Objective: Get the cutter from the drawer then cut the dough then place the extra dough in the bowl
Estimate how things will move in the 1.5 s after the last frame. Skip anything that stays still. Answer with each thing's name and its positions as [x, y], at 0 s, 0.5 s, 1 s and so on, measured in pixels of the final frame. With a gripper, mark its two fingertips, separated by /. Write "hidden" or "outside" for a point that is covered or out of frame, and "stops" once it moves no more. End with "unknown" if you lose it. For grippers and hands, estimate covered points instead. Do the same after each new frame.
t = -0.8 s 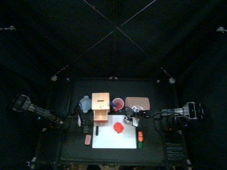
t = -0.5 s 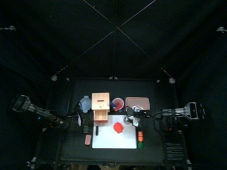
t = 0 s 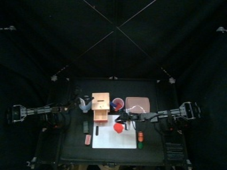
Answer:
wooden drawer with red front: [101, 116] [101, 116] [101, 115] [101, 111]
left gripper: [94, 98]/[94, 97] [98, 97]/[97, 95] stops
right gripper: [115, 120]/[115, 121] [105, 124]/[105, 126] [101, 124]/[101, 125] [100, 118]/[100, 119]

